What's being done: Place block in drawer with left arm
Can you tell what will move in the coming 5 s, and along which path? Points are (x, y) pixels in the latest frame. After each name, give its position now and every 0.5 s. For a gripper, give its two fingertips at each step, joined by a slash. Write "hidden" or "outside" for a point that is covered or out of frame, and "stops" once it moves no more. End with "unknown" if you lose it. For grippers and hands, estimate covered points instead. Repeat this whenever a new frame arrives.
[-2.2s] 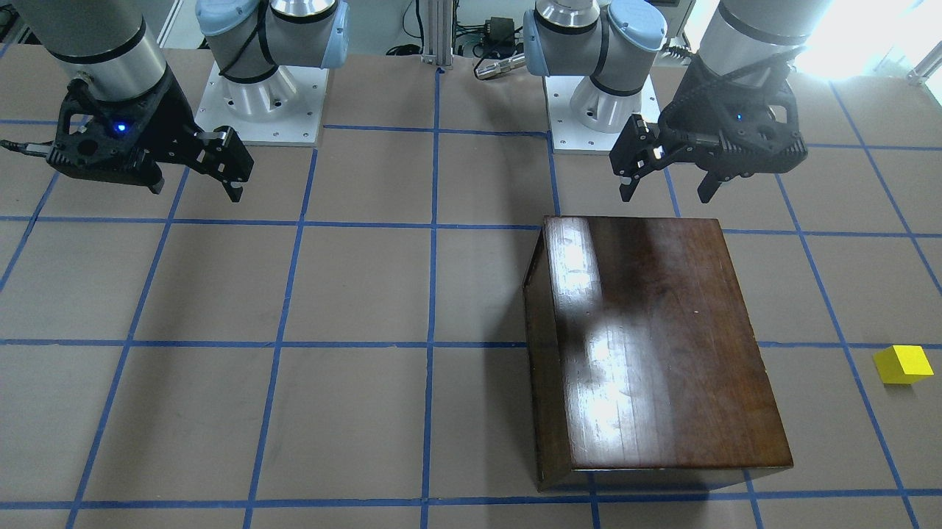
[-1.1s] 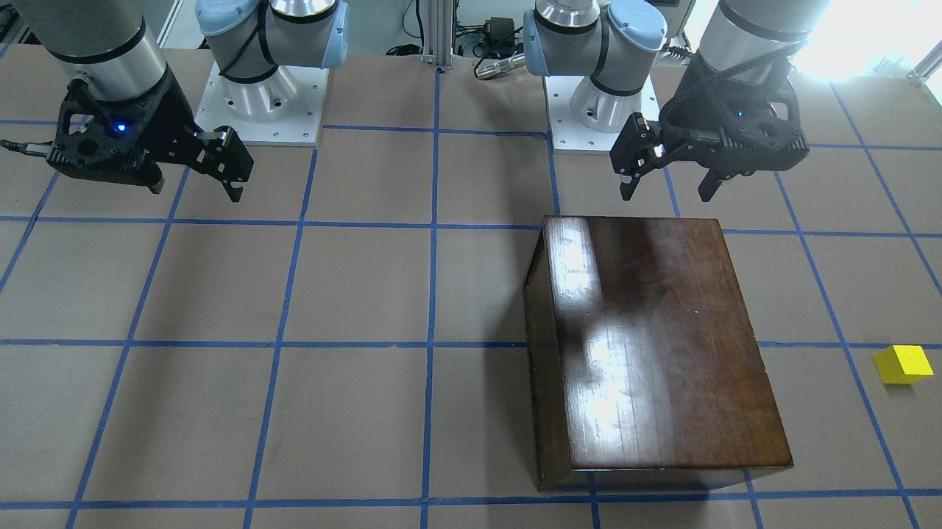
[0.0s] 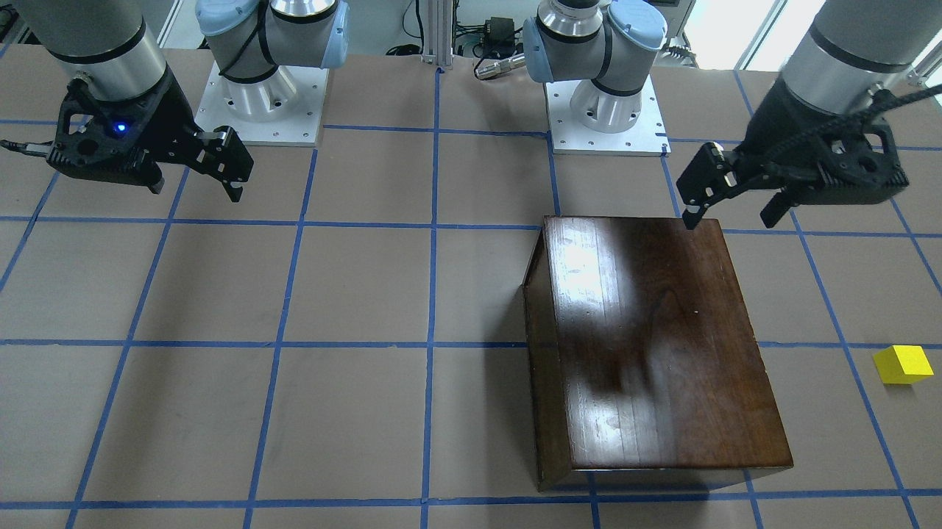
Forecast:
robot's left gripper: (758, 223)/(686, 224) (842, 261)/(774, 259) (871, 284)/(813, 282) (855, 307)/(806, 305) (831, 328)/(791, 321) (802, 343)/(767, 335) (787, 354)/(757, 350) (779, 356)/(749, 352) (771, 357)/(742, 353) stops

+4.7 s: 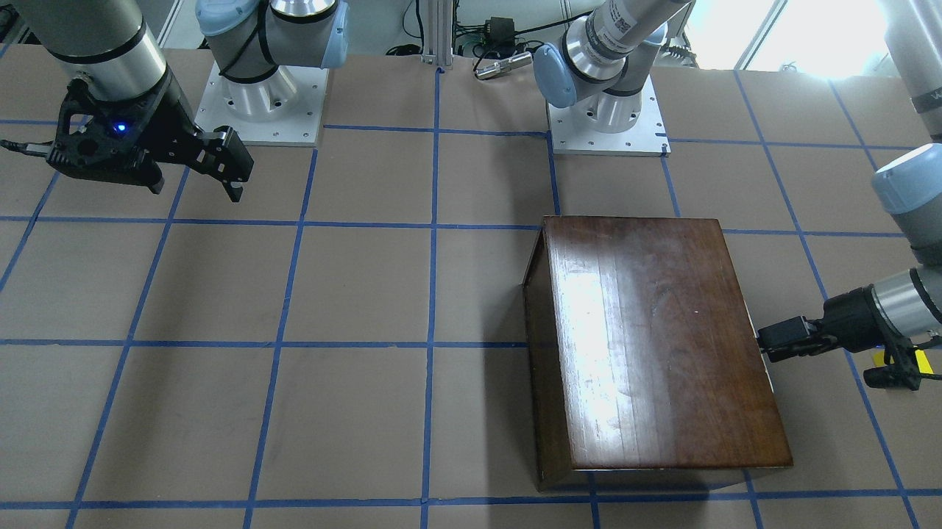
wooden drawer: (721, 348) (725, 347) (729, 347) (734, 346) (739, 346) (745, 346) (750, 347) (755, 347) (758, 348) stops
robot's left gripper: (767, 356)/(739, 353) (775, 354)/(746, 351) (783, 352)/(752, 349) (792, 351)/(759, 348) (799, 348)/(764, 346) (809, 345)/(772, 343) (818, 343)/(780, 342) (824, 343)/(785, 342) (831, 344)/(791, 343) stops

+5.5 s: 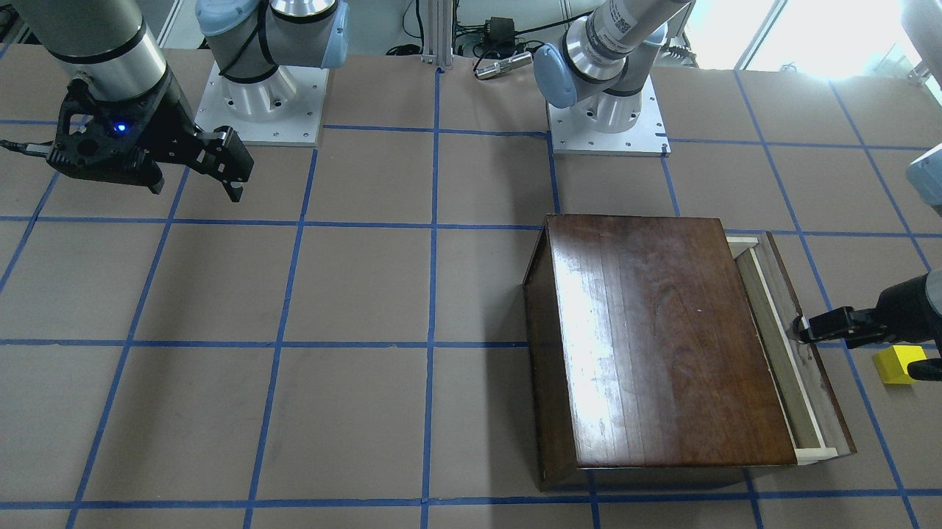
wooden drawer: (768, 347) (773, 347) (777, 348) (780, 348) (783, 348) (786, 348) (788, 348) stops
robot's left gripper: (844, 342)/(801, 339) (851, 342)/(806, 339) (856, 343)/(811, 340) (861, 345)/(816, 342) (864, 344)/(818, 341) (866, 343)/(820, 340) (869, 341)/(823, 338) (872, 342)/(825, 339) (876, 343)/(829, 341) (884, 342)/(833, 340) (923, 347)/(869, 346)

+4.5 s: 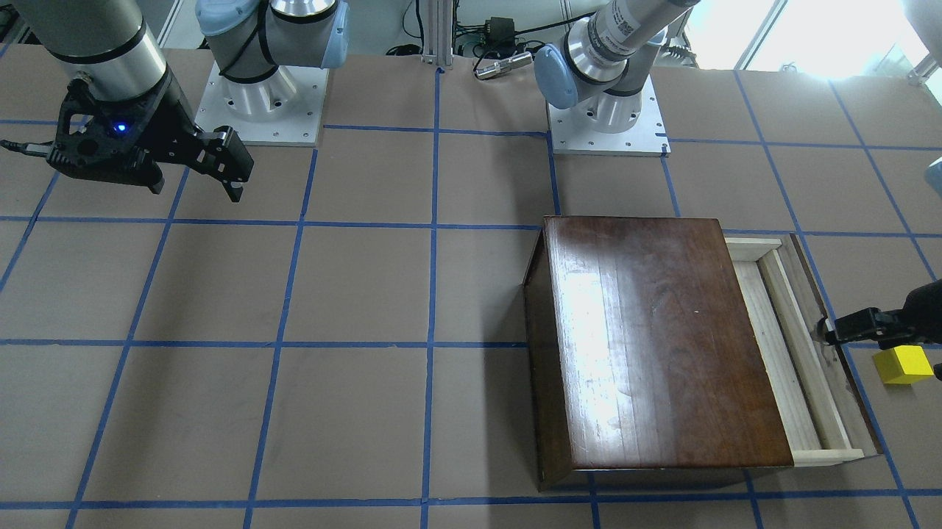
yellow block: (902, 364) (902, 364) (902, 364) (902, 364) (902, 364) (902, 364) (906, 361) (922, 346) (937, 331) (906, 321) (874, 312)
robot's left gripper: (882, 342)/(832, 340) (919, 346)/(865, 345) outside/(904, 357) outside/(915, 361) outside/(897, 361) (930, 367)/(884, 363) (920, 369)/(887, 364) (931, 365)/(902, 361) outside/(930, 334) outside/(916, 309) (894, 310)/(859, 308)

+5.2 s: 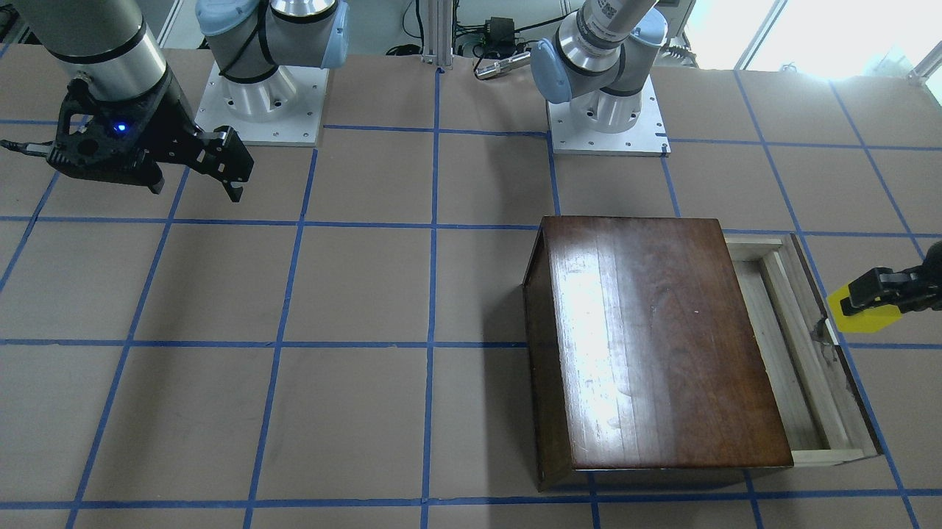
yellow block: (862, 309) (831, 318) (799, 328) (779, 335) stops
robot's left gripper: (870, 312)/(835, 311) (818, 322)/(786, 324) (794, 331)/(764, 334) (795, 332)/(763, 335) (818, 323)/(767, 327) (842, 271)/(785, 274) (852, 216)/(791, 218) (816, 196)/(751, 196) (734, 207)/(667, 206) (699, 216)/(629, 213) (703, 220)/(631, 217)

